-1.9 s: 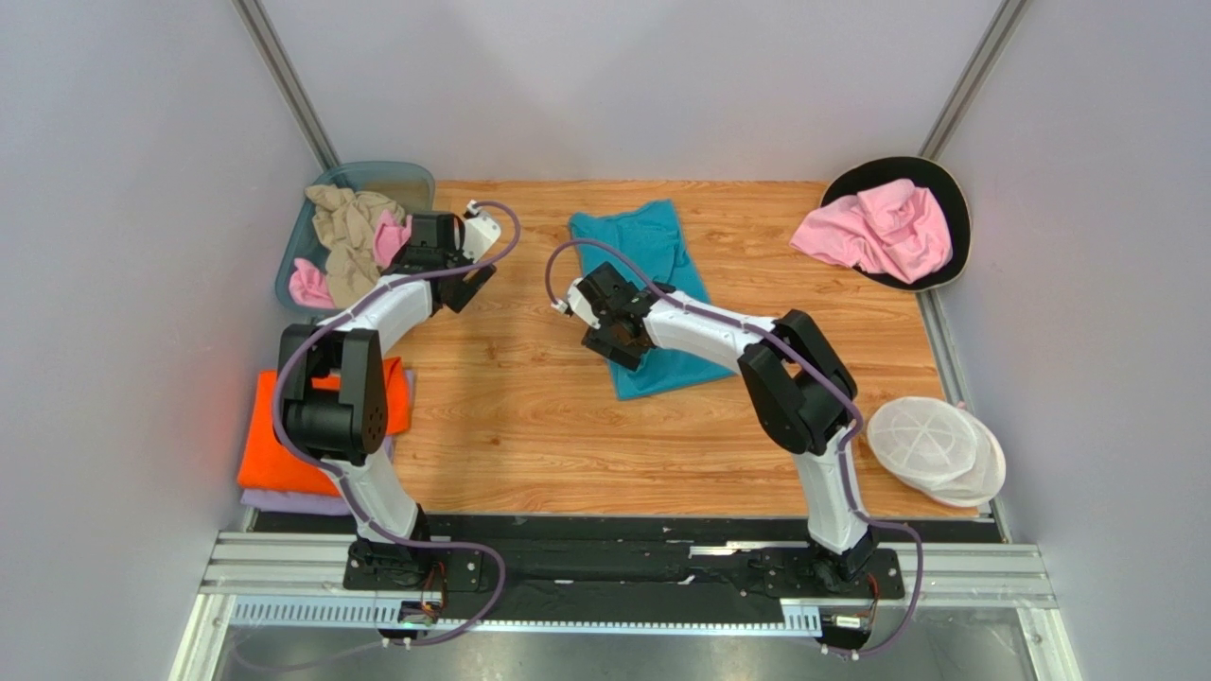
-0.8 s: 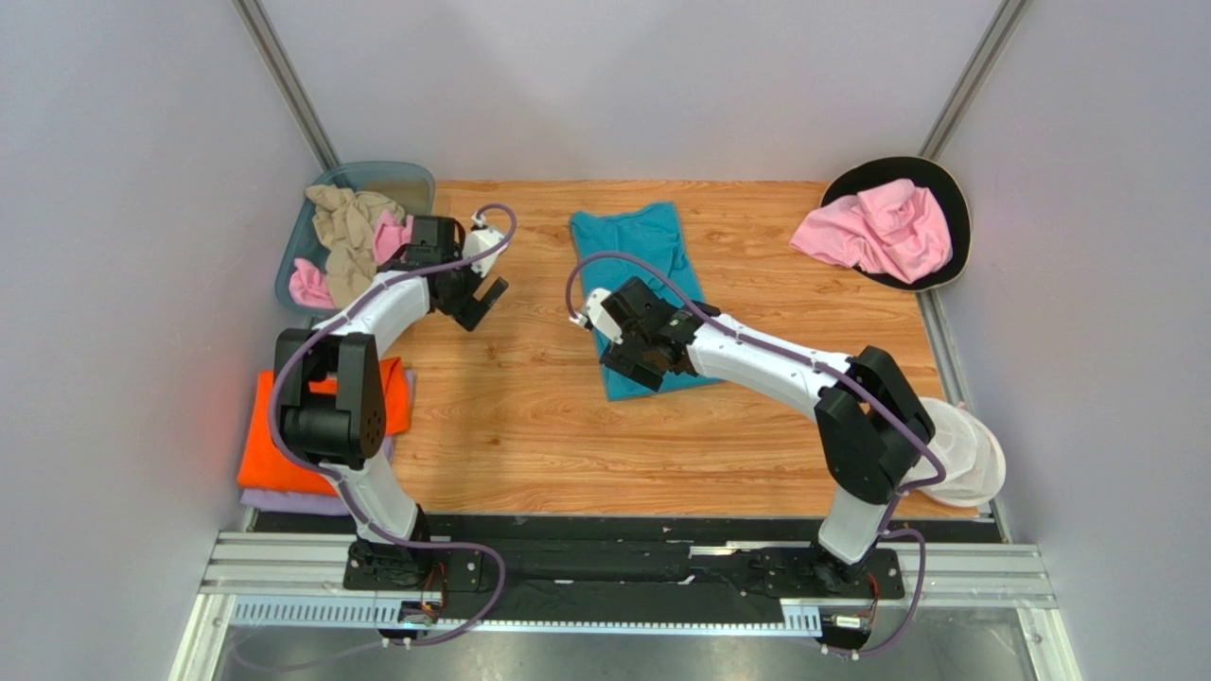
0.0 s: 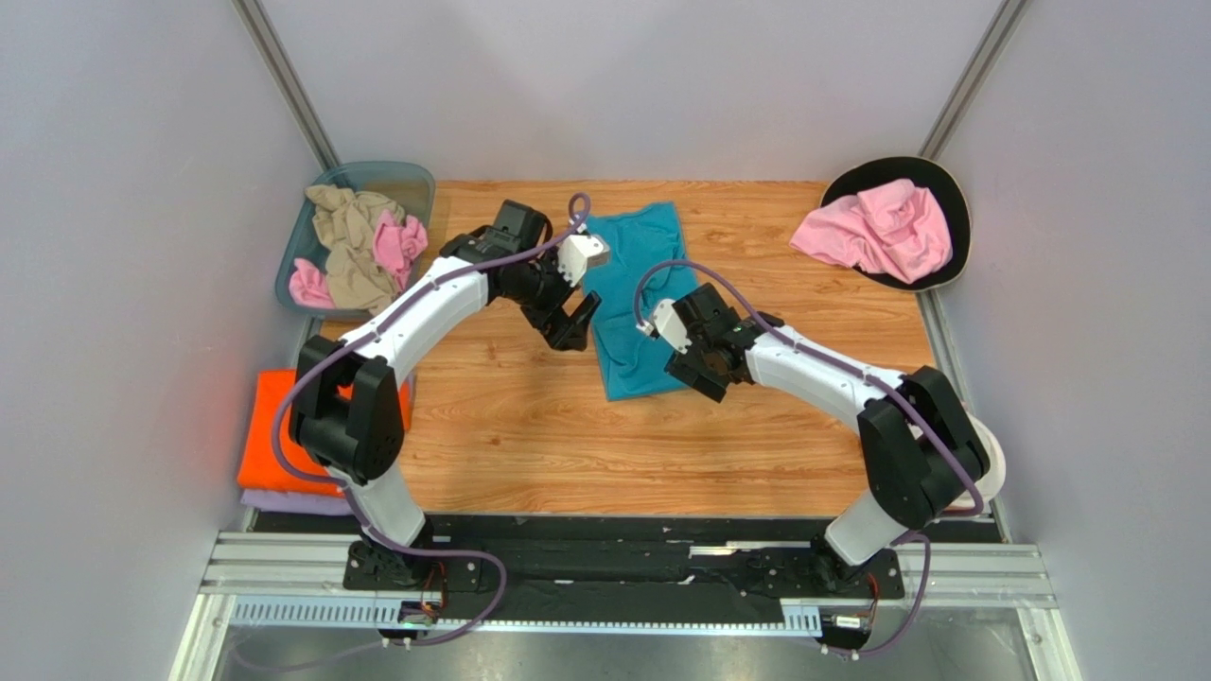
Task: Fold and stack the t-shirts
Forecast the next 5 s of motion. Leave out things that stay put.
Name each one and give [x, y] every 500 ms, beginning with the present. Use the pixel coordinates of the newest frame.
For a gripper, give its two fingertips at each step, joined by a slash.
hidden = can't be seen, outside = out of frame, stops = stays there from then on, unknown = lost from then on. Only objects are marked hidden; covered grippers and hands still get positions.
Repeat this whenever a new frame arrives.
teal t-shirt: [645, 303] [645, 303] [646, 303] [647, 301] [645, 303] [643, 304] [640, 306] [634, 306] [644, 335] stops
robot's left gripper: [562, 315]/[586, 348] [578, 362]/[607, 392] [597, 372]/[625, 405] [606, 374]/[629, 407] [618, 390]/[623, 397] [616, 393]/[616, 393] [613, 396]/[613, 396] [609, 401]/[609, 401] [596, 426]/[596, 426] [589, 429]/[589, 429] [583, 378]/[583, 378]
robot's right gripper: [716, 383]/[737, 348] [728, 381]/[751, 352] [738, 381]/[762, 356] [738, 381]/[761, 357] [737, 381]/[760, 357] [730, 394]/[751, 371] [710, 400]/[727, 377] [711, 381]/[711, 381] [713, 421]/[713, 420] [716, 426]/[716, 426] [708, 374]/[708, 374]

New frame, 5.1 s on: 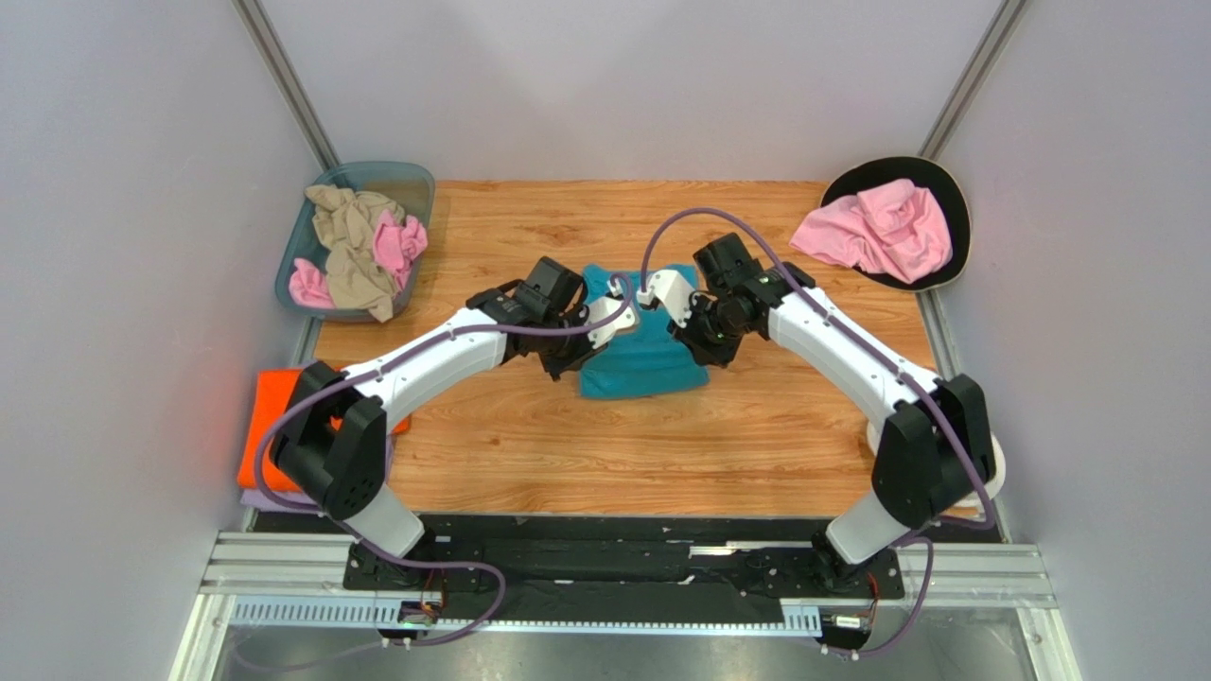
teal t-shirt: [641, 335] [640, 314] [641, 302] [639, 307] [644, 341] [647, 358] [648, 356] [650, 345] [651, 331] [657, 314] [657, 307]
robot's left gripper: [579, 367]/[579, 367] [581, 325]/[581, 325] [586, 303]/[586, 303] [578, 341]/[578, 341] [573, 401]/[573, 401] [572, 391]/[572, 391] [587, 352]/[587, 352] [595, 319]/[595, 319] [600, 294]/[600, 294] [588, 257]/[603, 292] [584, 235]/[602, 271]
robot's right gripper: [701, 360]/[701, 360] [695, 317]/[696, 317] [701, 305]/[701, 305] [702, 350]/[702, 350] [701, 400]/[701, 400] [704, 403]/[704, 402] [709, 366]/[709, 366] [712, 327]/[712, 327] [707, 307]/[708, 307] [706, 305]/[719, 285] [704, 285]/[723, 259]

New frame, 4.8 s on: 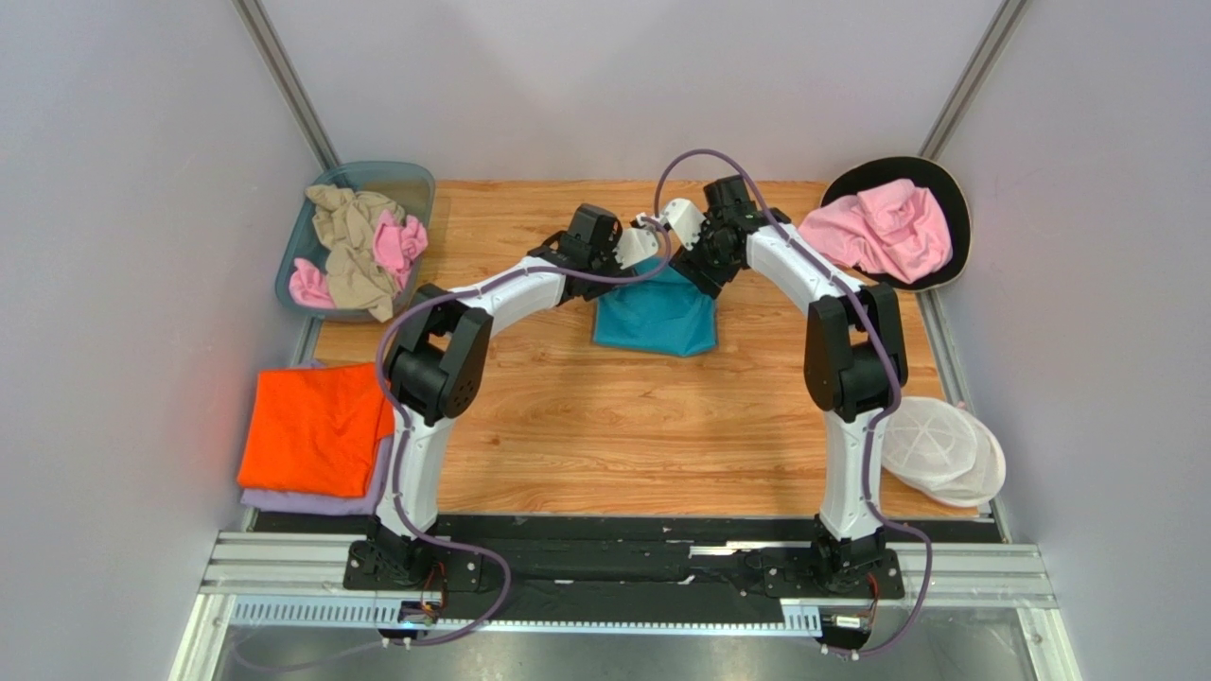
robot's left gripper: [582, 245]/[599, 279] [579, 216]/[600, 252] [571, 230]/[592, 266] [569, 232]/[590, 268] [562, 229]/[589, 267] [561, 234]/[588, 267] [577, 289]/[598, 308] [588, 286]/[610, 299] [599, 291]/[625, 302] [609, 299]/[636, 311] [619, 302]/[645, 317]
robot's right gripper: [704, 291]/[722, 265] [702, 277]/[721, 251] [692, 265]/[712, 240] [690, 273]/[708, 249] [698, 277]/[719, 251] [685, 282]/[708, 252] [688, 296]/[711, 266] [688, 294]/[712, 265] [692, 301]/[715, 272] [695, 301]/[719, 271] [695, 316]/[718, 287]

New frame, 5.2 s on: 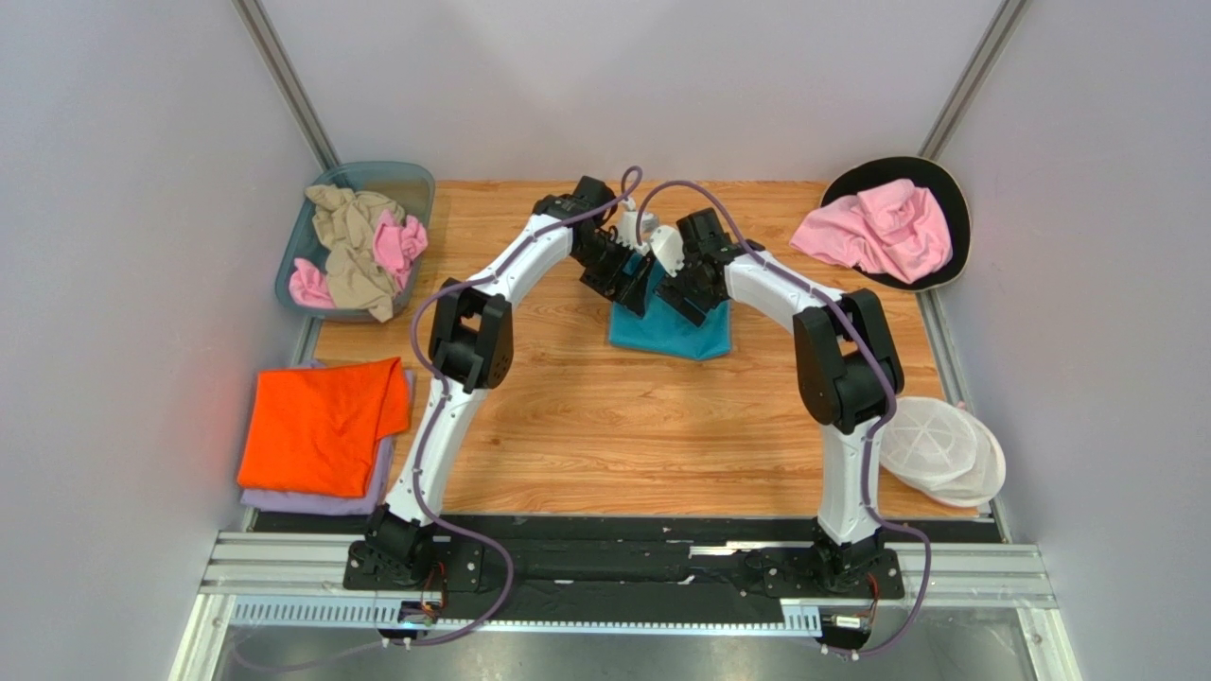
teal t-shirt: [670, 308] [672, 310] [675, 313] [676, 319] [652, 331] [588, 344] [514, 374] [444, 395] [396, 420] [350, 431] [326, 432]
robot's left gripper: [619, 302]/[646, 317] [623, 306]/[647, 319] [632, 317]/[640, 321] [639, 331]/[639, 331] [623, 340]/[623, 340] [556, 343]/[556, 343] [470, 373]/[470, 373] [397, 386]/[397, 386] [333, 413]/[333, 413] [282, 436]/[282, 436] [251, 437]/[251, 437]
robot's right gripper: [694, 315]/[716, 286] [693, 315]/[715, 286] [696, 321]/[717, 292] [703, 325]/[723, 295] [713, 308]/[736, 278] [728, 330]/[750, 299] [735, 334]/[758, 302] [736, 339]/[760, 307] stops

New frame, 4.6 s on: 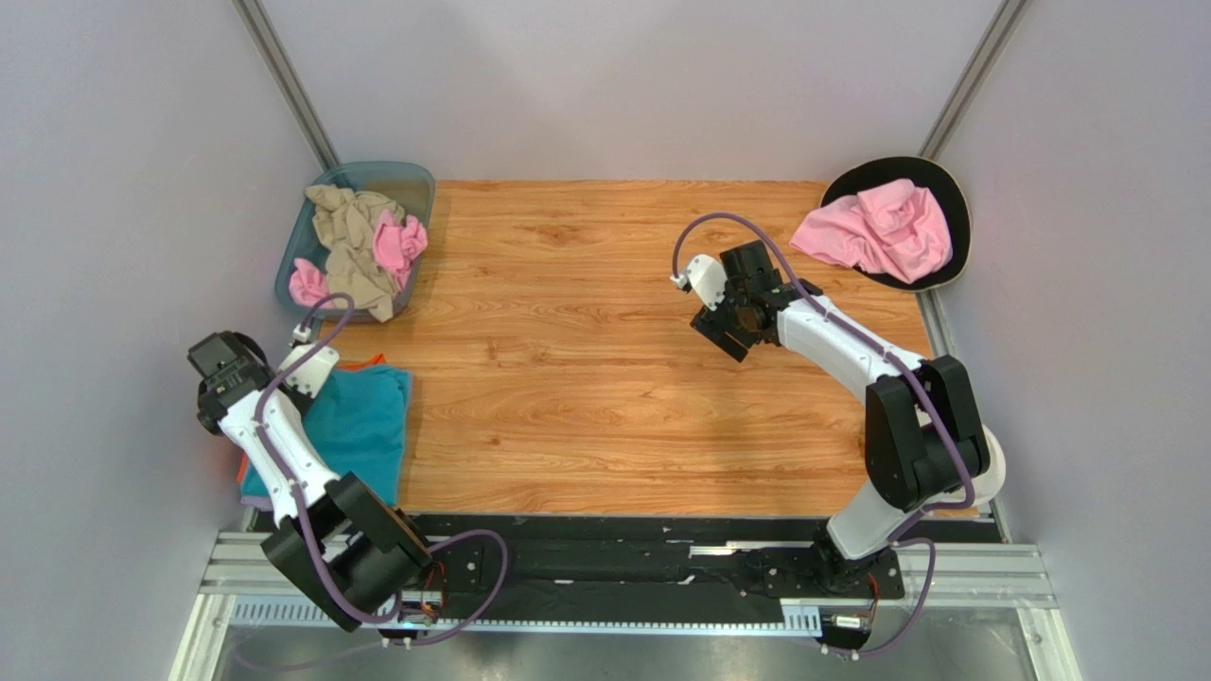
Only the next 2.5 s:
teal t-shirt: [337, 433] [322, 431] [313, 432] stops
robot's left gripper: [271, 441]/[271, 441] [250, 440]/[250, 440] [228, 435]/[264, 449] [222, 397]/[279, 419] [314, 357]/[368, 379] [389, 276]/[441, 289]
robot's right gripper: [734, 345]/[757, 313] [731, 346]/[754, 315] [727, 347]/[750, 316] [723, 350]/[747, 319] [726, 333]/[758, 308] [751, 295]/[788, 280]

